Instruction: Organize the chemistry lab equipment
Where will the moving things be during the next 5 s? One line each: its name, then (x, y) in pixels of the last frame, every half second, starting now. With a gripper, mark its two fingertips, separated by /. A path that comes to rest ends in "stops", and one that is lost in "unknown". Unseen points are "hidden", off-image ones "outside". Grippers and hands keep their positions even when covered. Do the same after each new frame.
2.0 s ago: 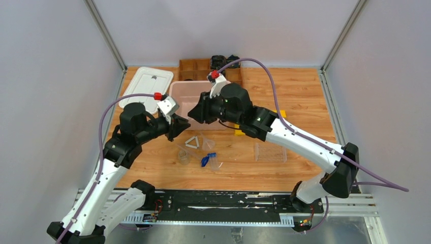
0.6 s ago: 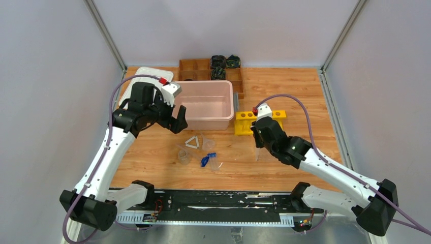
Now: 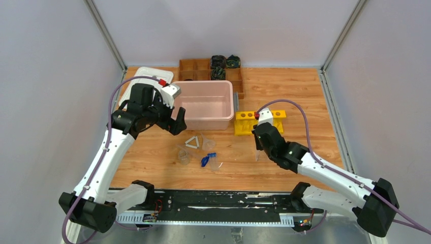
clear plastic tube rack: (271, 152) (271, 152) (271, 152) (269, 152) (261, 151) (256, 150) (256, 150) (256, 150) (256, 150) hidden hidden
robot's right gripper: (257, 135)/(259, 135) (263, 140)/(265, 140) (260, 140)/(262, 140) (259, 142)/(261, 142) (248, 136)/(249, 136) (242, 140)/(254, 139) (240, 126)/(253, 125) (238, 136)/(251, 134) (238, 137)/(249, 135) (234, 138)/(240, 136) (216, 158)/(221, 156)

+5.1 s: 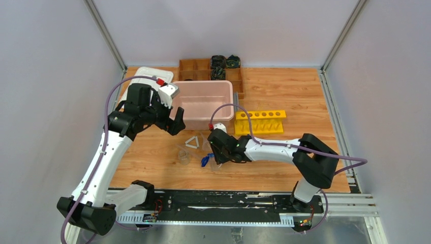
blue-capped test tube: (213, 161) (213, 161) (210, 142) (195, 119) (187, 115) (188, 115) hidden hidden hidden hidden hidden
robot's left gripper: (169, 114)/(185, 125) (169, 115)/(185, 126) (172, 113)/(187, 125) (183, 119)/(193, 129) (188, 122)/(191, 125) (188, 123)/(189, 125) (187, 127)/(188, 128) (178, 118)/(190, 132) stops
robot's right gripper: (216, 159)/(221, 157) (217, 159)/(219, 158) (219, 138)/(219, 138) (193, 116)/(193, 116) (185, 114)/(185, 114) (185, 107)/(194, 106) (183, 113)/(185, 112) (220, 121)/(220, 120) (246, 141)/(247, 141) stops

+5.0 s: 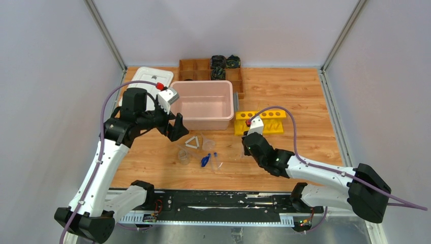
blue-capped test tube: (217, 161) (217, 161) (217, 161) (217, 161) (217, 161) (217, 161) (217, 161) (217, 161) (219, 152) (211, 131) (193, 119)
robot's left gripper: (176, 117)/(189, 131) (175, 117)/(189, 130) (175, 117)/(189, 130) (175, 117)/(188, 130) (175, 117)/(188, 130) (174, 116)/(188, 129) (173, 115)/(187, 128) (171, 115)/(186, 128) (171, 114)/(185, 128) (178, 117)/(190, 128) (186, 119)/(194, 126)
robot's right gripper: (245, 140)/(246, 140) (244, 139)/(244, 139) (246, 141)/(247, 141) (245, 144)/(246, 144) (245, 145)/(246, 145) (240, 142)/(248, 140) (217, 154)/(223, 152) (215, 159)/(218, 158) (220, 153)/(220, 153) (212, 128)/(212, 128) (190, 116)/(190, 116)

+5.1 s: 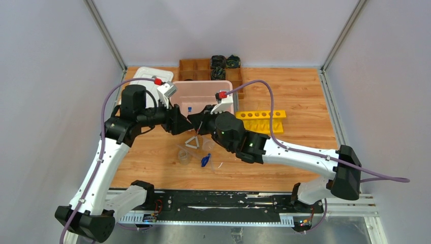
blue-capped test tube: (191, 117) (190, 118) hidden (204, 123) hidden hidden hidden hidden hidden hidden hidden
robot's left gripper: (187, 119)/(194, 125) (190, 123)/(191, 124) (189, 125)/(190, 127) (181, 120)/(193, 132) (177, 116)/(190, 129) stops
robot's right gripper: (190, 116)/(190, 116) (187, 116)/(190, 116) (184, 114)/(190, 113) (203, 114)/(204, 114) (257, 127)/(259, 128) (260, 136)/(261, 136) (259, 136)/(260, 136) (258, 135)/(260, 135) (262, 138)/(263, 138) (258, 137)/(266, 137) (229, 133)/(235, 132)

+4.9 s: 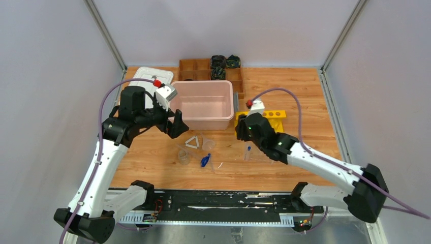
blue-capped test tube: (211, 162) (211, 162) (211, 162) (211, 161) (211, 147) (200, 127) (192, 118) hidden hidden (197, 127) hidden
robot's left gripper: (175, 115)/(189, 127) (173, 114)/(188, 126) (173, 114)/(188, 126) (172, 114)/(187, 126) (172, 113)/(187, 125) (181, 118)/(192, 130) (190, 124)/(194, 129) (191, 126)/(192, 127) (191, 128)/(191, 129) (185, 122)/(195, 134) (181, 118)/(194, 129)
robot's right gripper: (236, 128)/(243, 127) (211, 152)/(214, 151) (209, 158)/(212, 157) (212, 158)/(212, 157) (213, 143)/(213, 143) (200, 122)/(201, 122) (189, 115)/(189, 115) (185, 112)/(194, 110) (186, 118)/(190, 117) (218, 119)/(220, 118) (262, 141)/(264, 140)

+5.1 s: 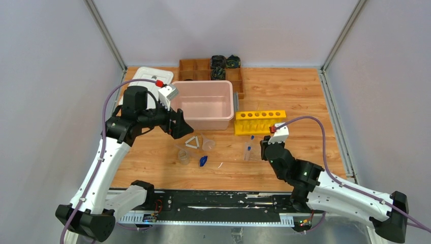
robot's left gripper: (181, 118)/(193, 129) (180, 117)/(193, 129) (180, 117)/(193, 128) (179, 116)/(192, 128) (178, 116)/(192, 127) (178, 116)/(192, 127) (178, 116)/(191, 127) (177, 115)/(191, 127) (174, 115)/(188, 126) (160, 118)/(176, 129) (153, 121)/(170, 132)
robot's right gripper: (262, 141)/(265, 141) (261, 145)/(263, 144) (256, 146)/(258, 146) (256, 146)/(258, 146) (258, 147)/(260, 146) (258, 147)/(260, 147) (259, 151)/(261, 150) (257, 154)/(263, 153) (241, 134)/(251, 132) (204, 145)/(214, 140) (201, 146)/(210, 143)

